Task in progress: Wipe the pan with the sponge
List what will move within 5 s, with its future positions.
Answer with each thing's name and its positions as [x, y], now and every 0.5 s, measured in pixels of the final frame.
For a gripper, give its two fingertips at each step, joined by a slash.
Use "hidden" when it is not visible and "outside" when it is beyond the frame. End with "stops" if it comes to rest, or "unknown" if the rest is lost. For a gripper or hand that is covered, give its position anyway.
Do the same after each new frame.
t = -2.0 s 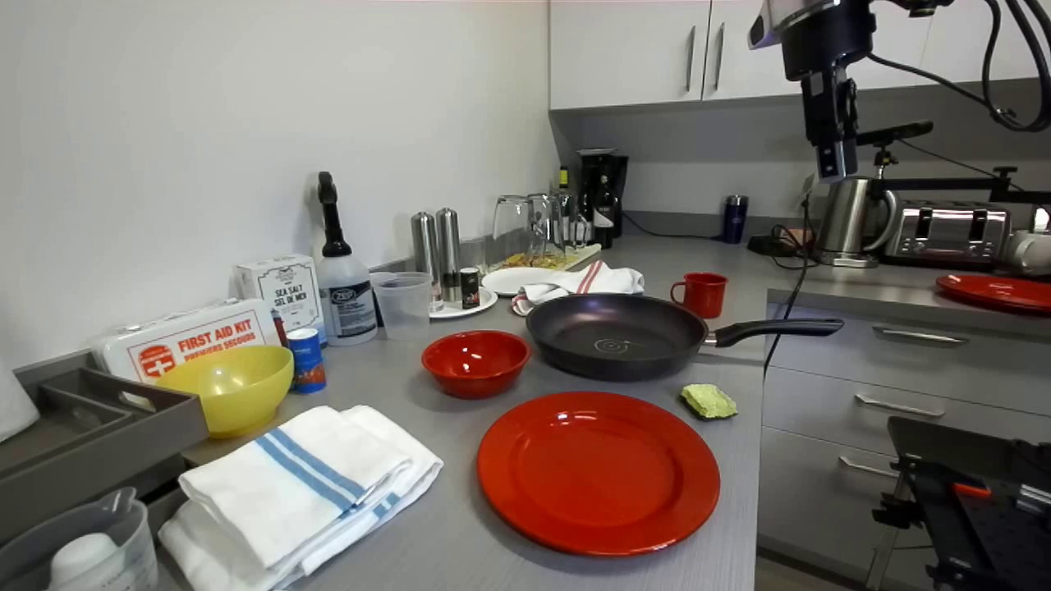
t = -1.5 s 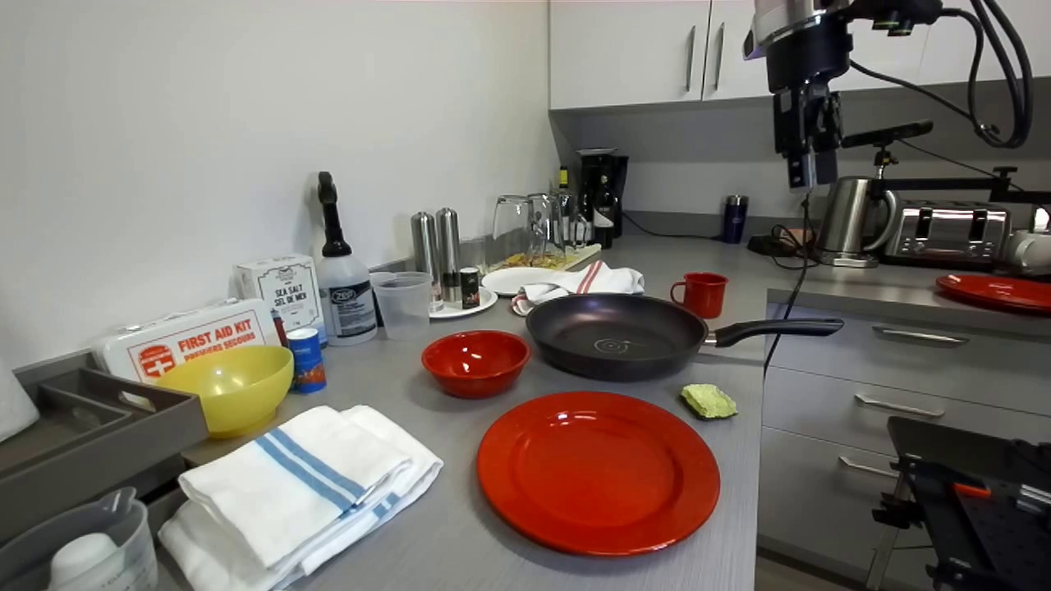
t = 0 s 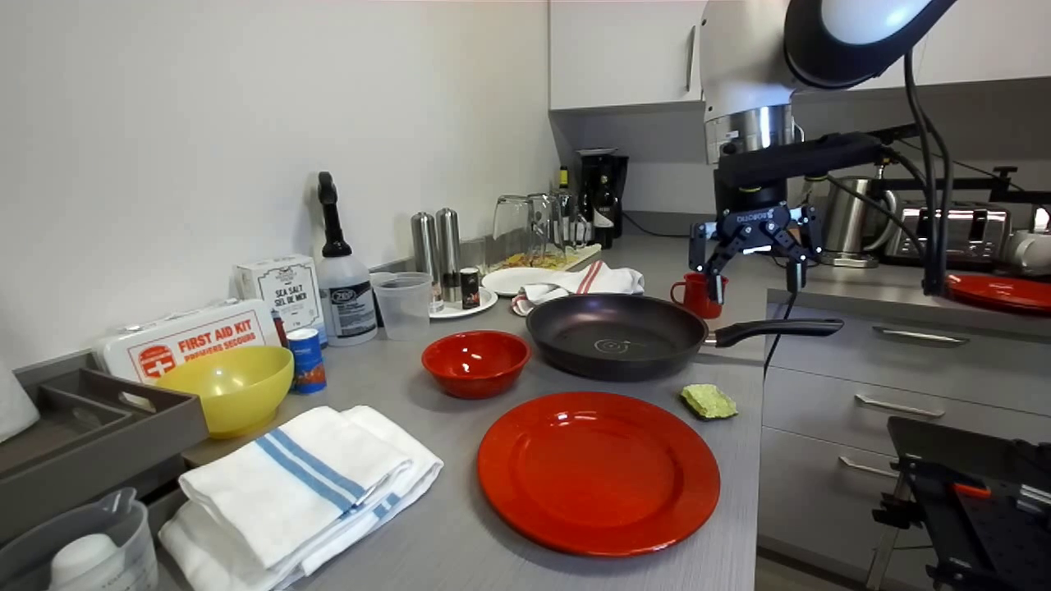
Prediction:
gripper: [790, 293]/[720, 303] [786, 329]/[717, 335] [793, 363]/[725, 367] [781, 373]/[717, 378] [757, 381]/[698, 389] [727, 375]/[671, 383] [723, 386]/[668, 395] [723, 392]/[667, 401] [733, 398]/[674, 405] [748, 399]/[688, 405] [750, 396]/[690, 401]

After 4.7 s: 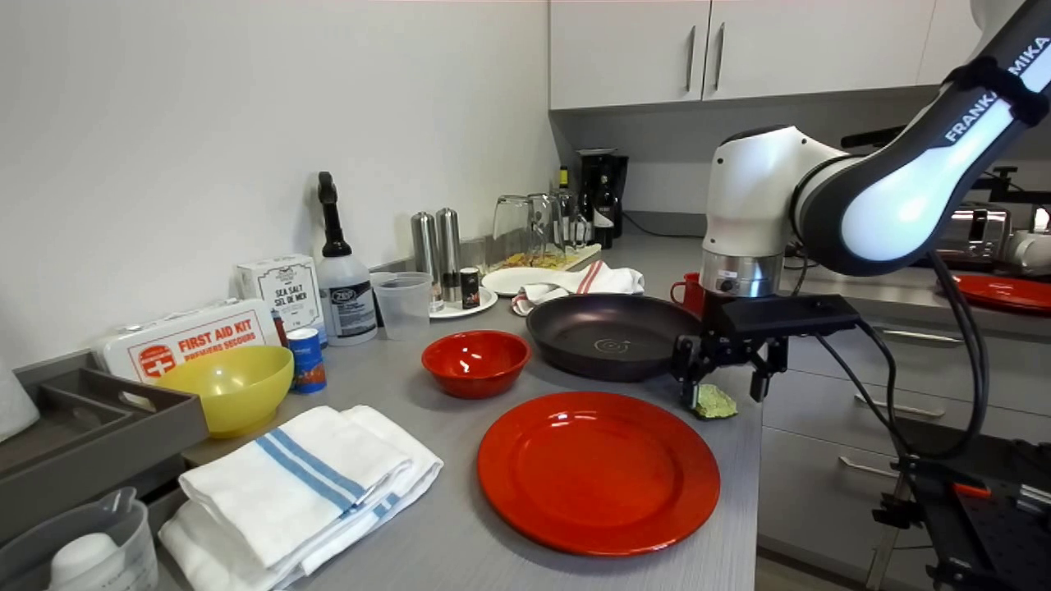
yellow-green sponge: [708, 401] [708, 401] [708, 401] [709, 401] [711, 401] [709, 401] [707, 399] [700, 392] [695, 370] [712, 307] [734, 243]
gripper: [752, 399]/[692, 406] [748, 395]/[688, 400] [745, 395]/[685, 400] [739, 405]/[687, 409] [725, 413]/[687, 416] [720, 414]/[687, 416] [719, 415]/[686, 417] [710, 403]/[677, 405] [703, 383]/[670, 383] [721, 313]/[686, 314] [741, 248]/[706, 249]

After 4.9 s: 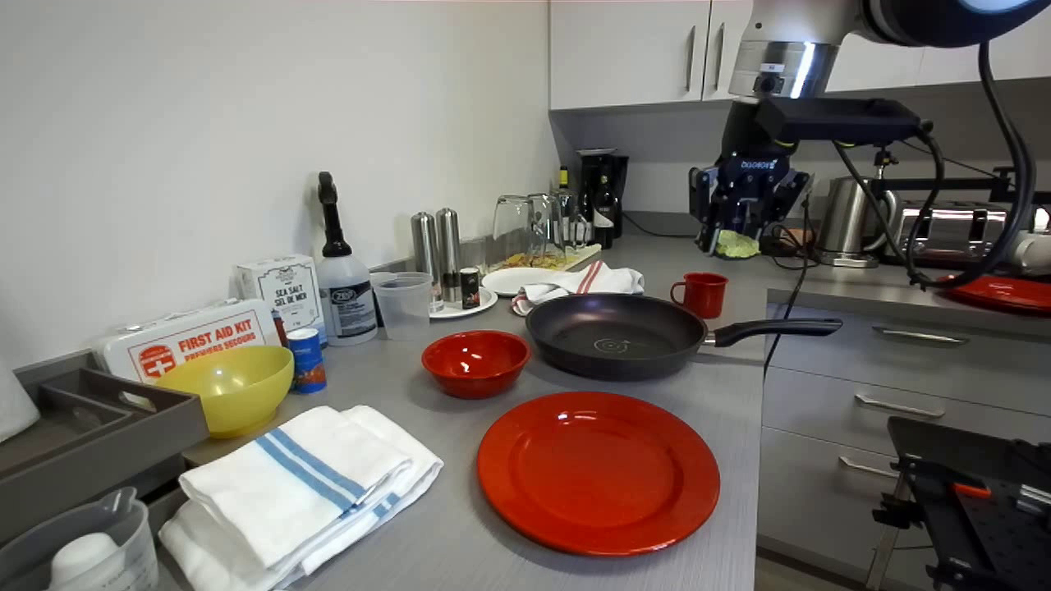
yellow-green sponge: [736, 245] [721, 237] [678, 243] [643, 233] [631, 251] [631, 271] [634, 292] [635, 316] [632, 323] stops
gripper: [741, 251]/[706, 253] [731, 245]/[697, 247] [691, 251]/[660, 252] [654, 240]/[624, 240] [643, 259]/[614, 260] [645, 276]/[616, 278] [649, 298]/[620, 301] [650, 322]/[622, 326] [648, 330]/[620, 334] stops

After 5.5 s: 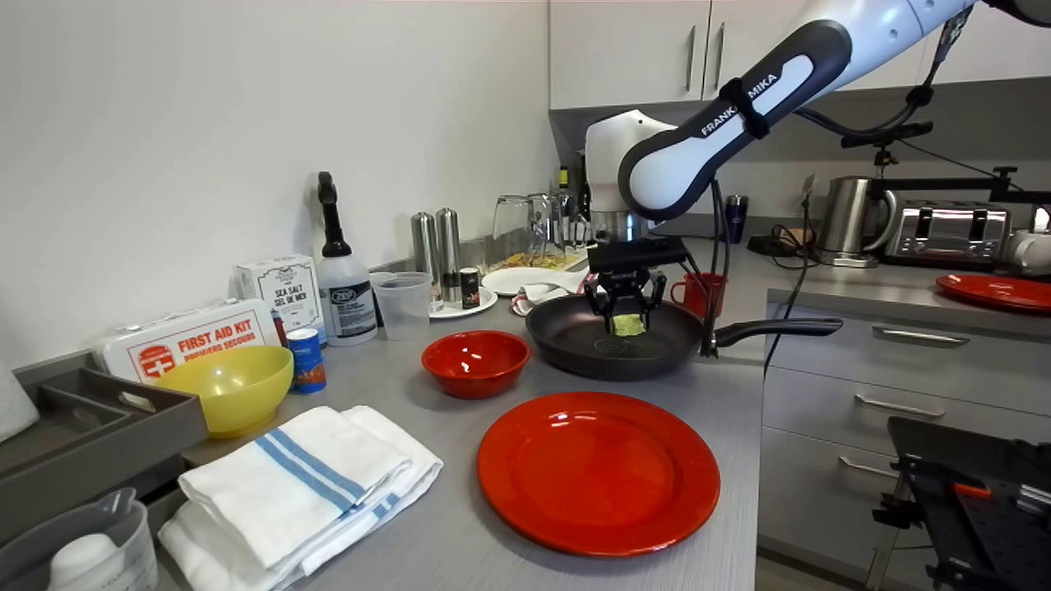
yellow-green sponge: [627, 325] [627, 325] [627, 329] [616, 336] [601, 332] [594, 326] [593, 325] [576, 339] [572, 346] [587, 337] [604, 328]
gripper: [642, 331]/[615, 334] [642, 331]/[615, 334] [643, 332]/[616, 335] [628, 343]/[601, 344] [614, 341]/[588, 340] [608, 335]/[583, 333] [606, 332]/[581, 331] [590, 347]/[563, 345] [586, 358]/[558, 357] [601, 348]/[574, 349] [619, 334]/[593, 336]

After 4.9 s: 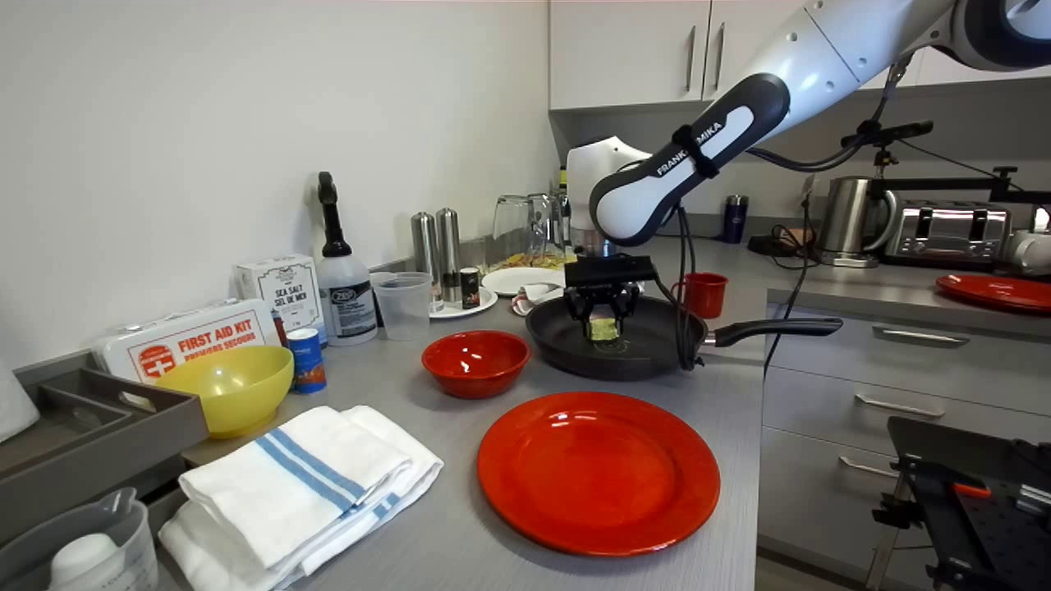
yellow-green sponge: [603, 328] [610, 325] [614, 327] [624, 327] [634, 328] [632, 331] [608, 340] [593, 345] [598, 340] [604, 335] [612, 331]
gripper: [617, 335]/[592, 337] [624, 332]/[599, 334] [629, 335]/[603, 334] [649, 335]/[624, 333] [659, 336]/[634, 333] [649, 340]/[623, 337] [619, 351]/[592, 348] [601, 358]/[573, 358] [595, 360]/[567, 361] [608, 349]/[581, 349] [631, 337]/[606, 337]

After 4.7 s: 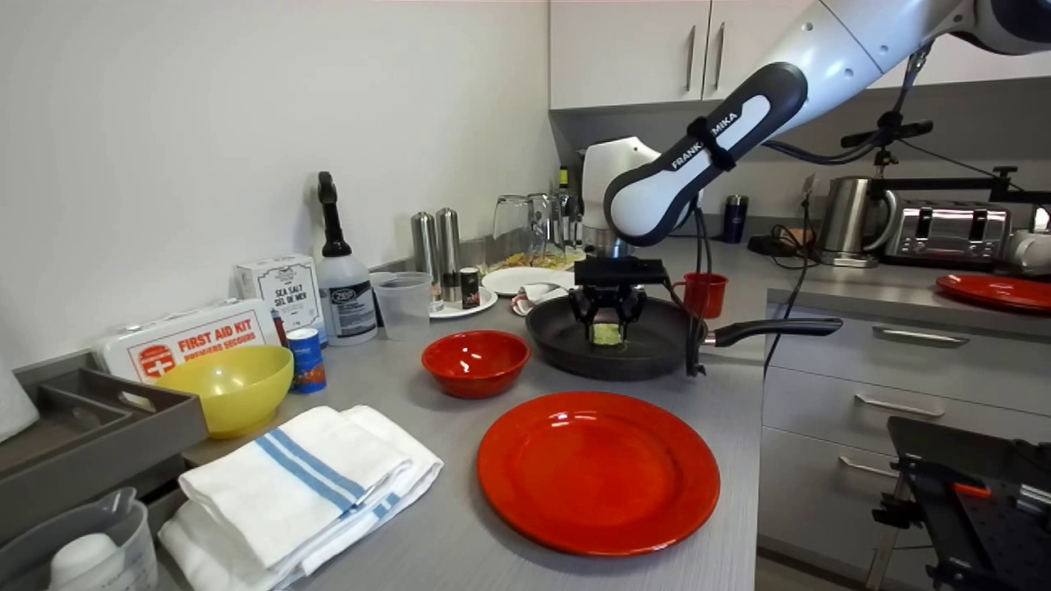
yellow-green sponge: [606, 333] [617, 329] [629, 325] [617, 333] [605, 342] [597, 350] [628, 348] [652, 348] [658, 348] [651, 339] [643, 333]
gripper: [619, 342]/[593, 342] [639, 334]/[613, 334] [643, 333]/[618, 332] [619, 348]/[592, 347] [603, 359]/[575, 360] [610, 359]/[582, 360] [644, 357]/[616, 359] [668, 357]/[639, 360] [676, 357]/[647, 359] [666, 348]/[639, 346] [656, 342]/[630, 338]

